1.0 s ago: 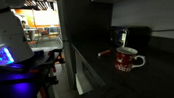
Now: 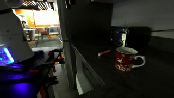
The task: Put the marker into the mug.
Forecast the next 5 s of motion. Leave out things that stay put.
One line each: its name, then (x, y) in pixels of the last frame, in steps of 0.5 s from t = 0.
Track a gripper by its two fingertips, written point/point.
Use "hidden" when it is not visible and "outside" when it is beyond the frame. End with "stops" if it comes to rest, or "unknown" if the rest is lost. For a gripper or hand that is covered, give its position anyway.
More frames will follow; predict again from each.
orange marker: (104, 53) (104, 53) (104, 53) (104, 53) (104, 53) (105, 53) (107, 54) (107, 45) (112, 39) (113, 34) (114, 31)
black robot gripper: (68, 8)/(73, 5) (90, 22)/(103, 22) (100, 36)/(113, 38) (101, 45)/(115, 47) (100, 49)/(114, 52) (105, 51)/(112, 53) (109, 51)/(112, 52) (109, 42)/(111, 43) (112, 35)/(115, 35) (112, 29)/(115, 30) (112, 27)/(117, 27)

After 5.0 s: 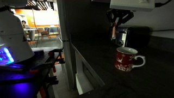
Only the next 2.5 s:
orange marker: (114, 31) (114, 31) (119, 36) (122, 43) (125, 50) (127, 55)
black robot gripper: (112, 27)/(117, 27) (112, 27)/(117, 28) (116, 30)/(121, 32) (118, 31)/(129, 33) (121, 32)/(137, 34) (122, 32)/(142, 35)

